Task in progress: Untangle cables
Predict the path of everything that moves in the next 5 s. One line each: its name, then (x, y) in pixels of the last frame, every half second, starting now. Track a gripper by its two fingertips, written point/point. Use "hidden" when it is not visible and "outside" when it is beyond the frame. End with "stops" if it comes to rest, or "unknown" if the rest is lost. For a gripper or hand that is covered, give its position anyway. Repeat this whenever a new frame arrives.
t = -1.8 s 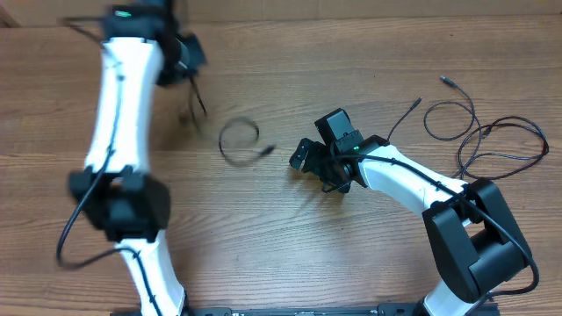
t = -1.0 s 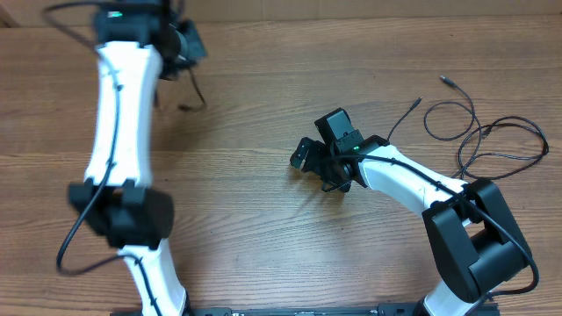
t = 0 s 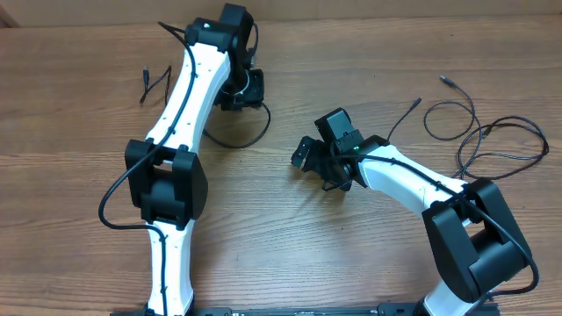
short black cable: (209, 112) (209, 112) (209, 112) (208, 140) (199, 153) (199, 153) (199, 153) (199, 153) (199, 153) (201, 154) (213, 158)
robot's left gripper: (242, 109)/(257, 107) (226, 84)/(226, 84) (231, 98)/(232, 98) (231, 139)/(232, 139) (236, 166)/(236, 166) (253, 173)/(253, 173) (194, 122)/(194, 122) (122, 135)/(134, 124) (131, 145)/(145, 132) (175, 156)/(189, 146) (217, 151)/(218, 151)
robot's right gripper: (295, 160)/(329, 176) (295, 160)/(329, 176) (295, 159)/(329, 176) (295, 159)/(328, 175) (295, 159)/(328, 175) (295, 160)/(329, 176) (295, 159)/(328, 174) (268, 142)/(301, 145) (233, 129)/(262, 123) (279, 130)/(311, 133) (322, 130)/(352, 139)

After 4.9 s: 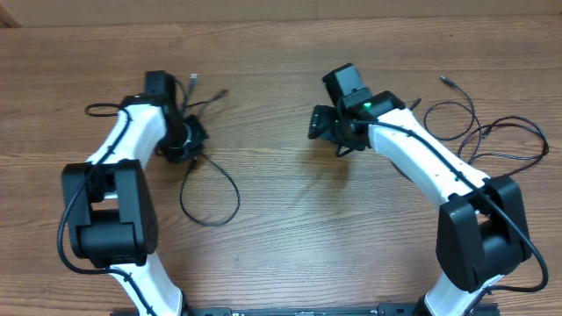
short black cable: (205, 158) (243, 159) (258, 160) (258, 160) (258, 160) (258, 160) (259, 160) (261, 161) (268, 168) (280, 164) (297, 109)
robot's left gripper: (203, 151)/(204, 150) (249, 157)/(260, 153) (209, 126)/(235, 115) (173, 133)/(211, 118) stops
robot's right gripper: (315, 130)/(345, 137) (320, 134)/(351, 144) (282, 138)/(305, 144) (246, 139)/(269, 142) (244, 143)/(266, 146) (246, 144)/(262, 145) (252, 146)/(258, 147) (257, 150)/(257, 150) (262, 159)/(262, 159) (266, 157)/(266, 157) (284, 53)/(284, 53)

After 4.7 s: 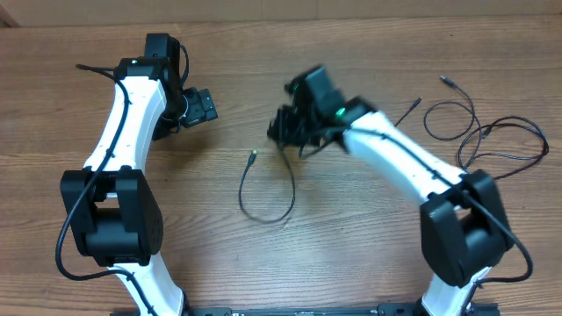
short black cable: (284, 160) (305, 75) (369, 97) (384, 111) (367, 106) (366, 121) (372, 123) (380, 133) (385, 145) stops
robot's right gripper: (272, 132)/(272, 132) (321, 8)/(321, 8) (399, 69)/(399, 69) (398, 92)/(398, 92) (381, 68)/(381, 68) (400, 117)/(400, 117) (409, 162)/(409, 162) (411, 176)/(418, 181) (407, 171)/(431, 187) (388, 129)/(421, 149) (396, 102)/(430, 120)

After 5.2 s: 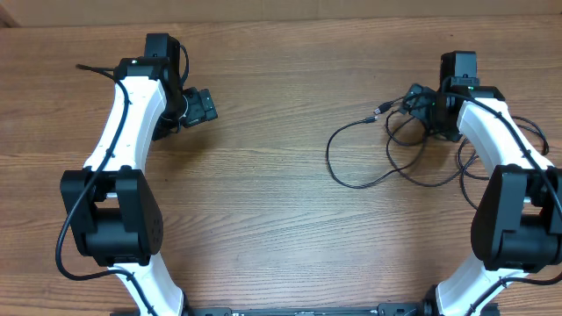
short black cable: (385, 144) (385, 144) (385, 144) (385, 144) (395, 146) (407, 149) stops
robot's right gripper: (407, 109)/(443, 127) (383, 86)/(416, 99) (336, 119)/(370, 118) (384, 134)/(384, 134) (421, 146)/(422, 147) (455, 170)/(456, 172) (431, 165)/(432, 166) (385, 144)/(394, 149) (340, 143)/(376, 150) (329, 121)/(365, 125) (328, 117)/(364, 121)

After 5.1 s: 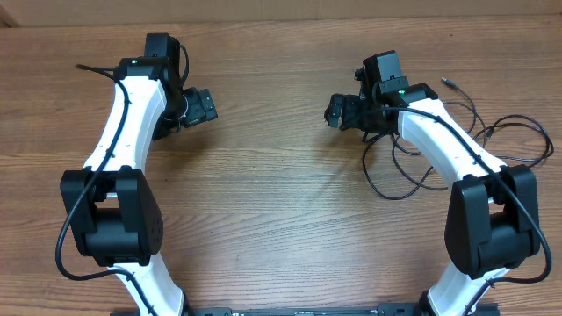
robot's left gripper: (172, 133)/(210, 118) (172, 133)/(210, 118) (172, 133)/(210, 118) (172, 133)/(210, 118) (158, 114)/(200, 97) (146, 136)/(192, 122) (163, 123)/(208, 111) (183, 145)/(225, 138) (182, 153)/(222, 146) (182, 173)/(221, 167) (179, 191)/(217, 184)

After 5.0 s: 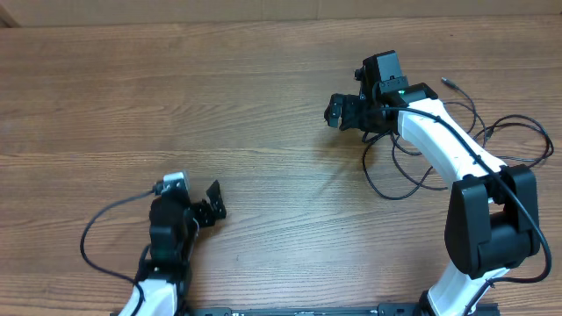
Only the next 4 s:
robot's left gripper: (179, 191)/(217, 184) (176, 206)/(214, 198) (164, 195)/(205, 189) (154, 186)/(201, 186) stops

